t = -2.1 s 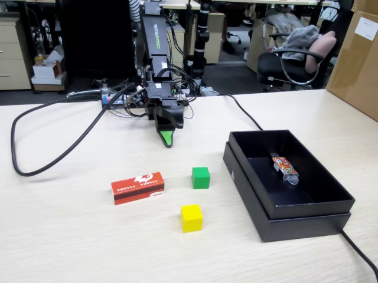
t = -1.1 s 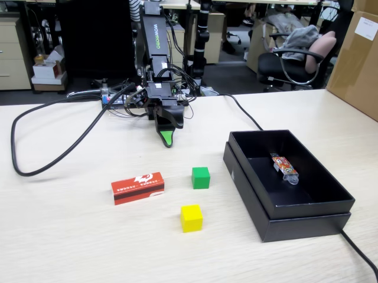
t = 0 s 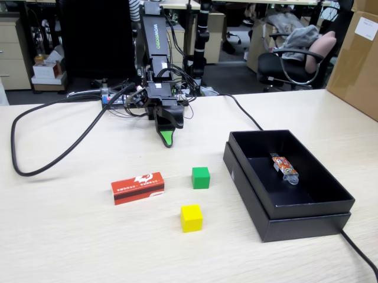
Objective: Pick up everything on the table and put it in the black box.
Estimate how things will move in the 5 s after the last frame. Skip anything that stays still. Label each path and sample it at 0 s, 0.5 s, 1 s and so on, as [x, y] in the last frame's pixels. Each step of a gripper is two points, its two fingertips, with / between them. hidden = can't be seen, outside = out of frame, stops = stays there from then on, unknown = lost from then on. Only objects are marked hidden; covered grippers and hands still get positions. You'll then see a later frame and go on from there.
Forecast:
green cube: [201, 178] [201, 178] [201, 178] [201, 178] [201, 178] [201, 178] [199, 176] [214, 157] [241, 126] [259, 130] [256, 141]
black robot gripper: [169, 146]/[180, 127] [170, 145]/[181, 129] [177, 147]/[188, 141] [184, 148]/[196, 153] [194, 157]/[208, 167] [197, 168]/[211, 181] [195, 175]/[202, 186] [209, 159]/[216, 167] [234, 132]/[246, 134] [249, 136]/[265, 137] [246, 137]/[261, 142]

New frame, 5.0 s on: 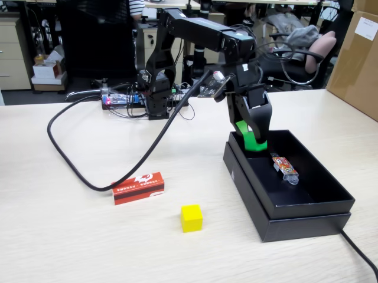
green cube: [256, 141] [253, 176] stops
small red carton: [138, 188] [138, 188] [138, 188] [138, 188] [138, 188] [137, 187] [146, 180] [195, 161] [244, 143] [262, 143] [260, 155]
black robot gripper: [246, 137]/[261, 142] [244, 129]/[260, 129] [168, 150]/[177, 156] [148, 170]/[149, 180] [139, 182]/[138, 196] [138, 185]/[137, 199] [146, 180]/[147, 190] [192, 161]/[199, 170] [238, 143]/[252, 149] [245, 137]/[262, 139] [224, 140]/[243, 136]

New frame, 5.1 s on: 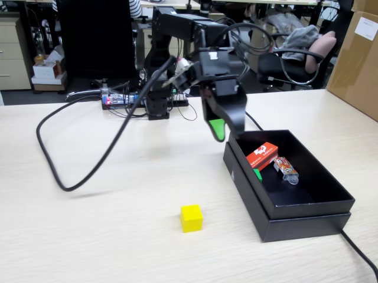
yellow cube: [191, 218] [191, 218] [191, 218] [191, 218] [190, 216] [200, 183] [234, 130] [260, 136] [271, 176] [281, 192] [281, 192]
black robot gripper: [220, 140]/[239, 135] [189, 177]/[198, 183] [185, 203]/[193, 215] [188, 212]/[197, 226] [189, 215]/[196, 228] [198, 186]/[206, 194] [229, 136]/[242, 138] [251, 134]/[268, 135] [251, 148]/[272, 148] [223, 143]/[242, 136] [181, 143]/[194, 139]

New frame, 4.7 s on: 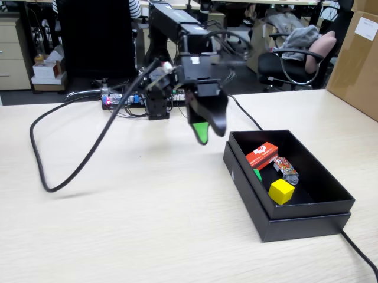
black robot gripper: [204, 143]/[221, 135] [166, 142]/[176, 142] [163, 141]/[174, 138] [163, 145]/[175, 133] [167, 147]/[180, 129] [169, 147]/[183, 127] stops

